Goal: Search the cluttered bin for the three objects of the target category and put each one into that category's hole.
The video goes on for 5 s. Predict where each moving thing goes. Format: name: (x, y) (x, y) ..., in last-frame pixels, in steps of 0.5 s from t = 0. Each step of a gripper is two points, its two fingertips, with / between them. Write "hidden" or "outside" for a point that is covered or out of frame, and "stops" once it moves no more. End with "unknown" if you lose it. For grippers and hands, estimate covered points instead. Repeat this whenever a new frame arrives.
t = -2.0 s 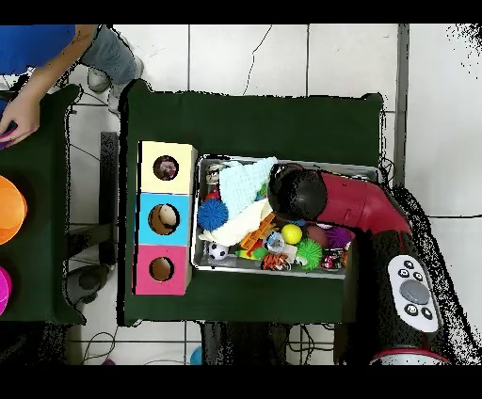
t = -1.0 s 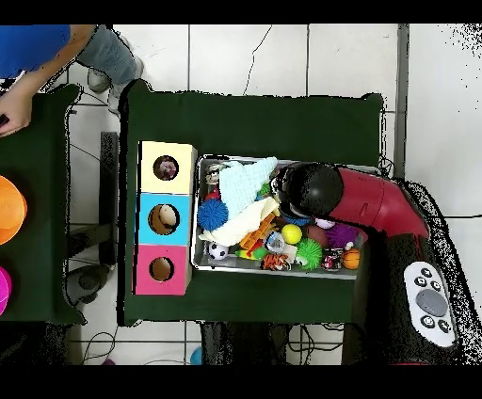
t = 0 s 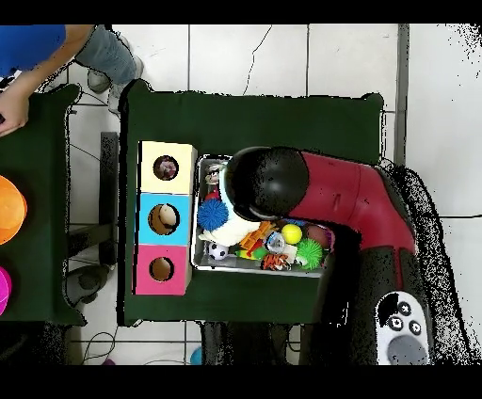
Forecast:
gripper: (266, 180)/(266, 180) (243, 172)/(243, 172) (214, 162)/(214, 162) (206, 155)/(206, 155) (207, 146)/(207, 146) (195, 138)/(195, 138) (179, 138)/(179, 138) (165, 143)/(165, 143) (159, 147)/(159, 147) (159, 153)/(159, 153) (162, 161)/(162, 161)

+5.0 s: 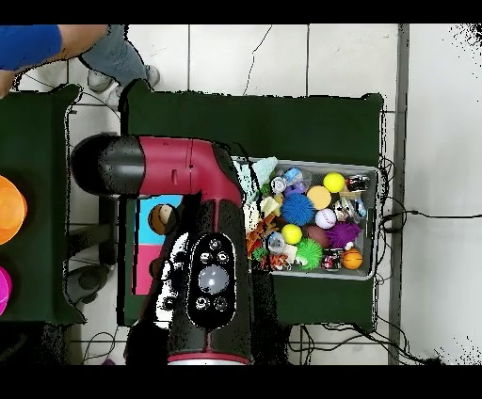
gripper: (162, 161)/(162, 161) (167, 158)/(167, 158) (176, 153)/(176, 153) (181, 156)/(181, 156) (174, 166)/(174, 166) (163, 173)/(163, 173) (164, 172)/(169, 173) (163, 165)/(177, 168) (164, 165)/(178, 168) (174, 164)/(190, 169) (191, 137)/(208, 144)

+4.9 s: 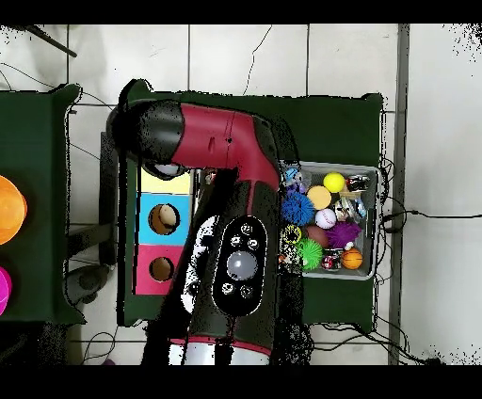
gripper: (189, 143)/(205, 150) (194, 129)/(206, 133) (189, 134)/(189, 134) (185, 129)/(185, 129) (189, 121)/(189, 121) (192, 130)/(192, 130) (184, 135)/(184, 135) (175, 137)/(175, 137) (172, 138)/(172, 138) (173, 141)/(173, 141) (177, 157)/(177, 157)

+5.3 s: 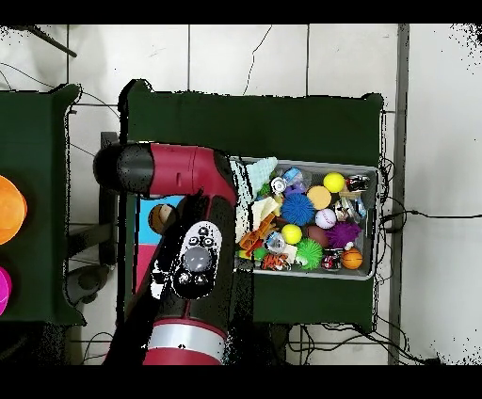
gripper: (181, 165)/(181, 165) (186, 172)/(186, 172) (185, 173)/(185, 173) (181, 174)/(181, 174) (173, 177)/(173, 177) (173, 178)/(173, 178) (174, 178)/(174, 178) (173, 178)/(173, 178) (172, 178)/(172, 178) (164, 176)/(164, 176) (161, 163)/(161, 163)

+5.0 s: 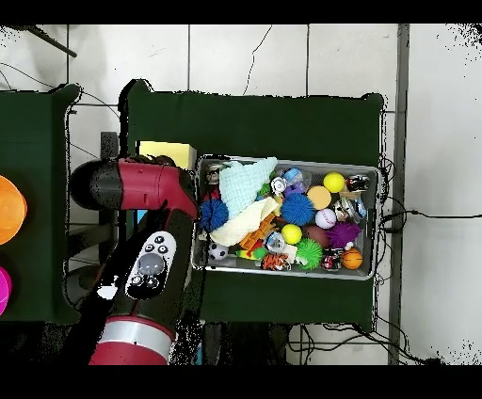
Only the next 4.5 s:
gripper: (161, 163)/(161, 163) (166, 165)/(166, 165) (166, 164)/(166, 164) (166, 161)/(166, 161) (165, 157)/(165, 157) (167, 151)/(167, 151) (202, 135)/(202, 135) (273, 131)/(273, 131) (282, 128)/(299, 140) (270, 128)/(287, 138)

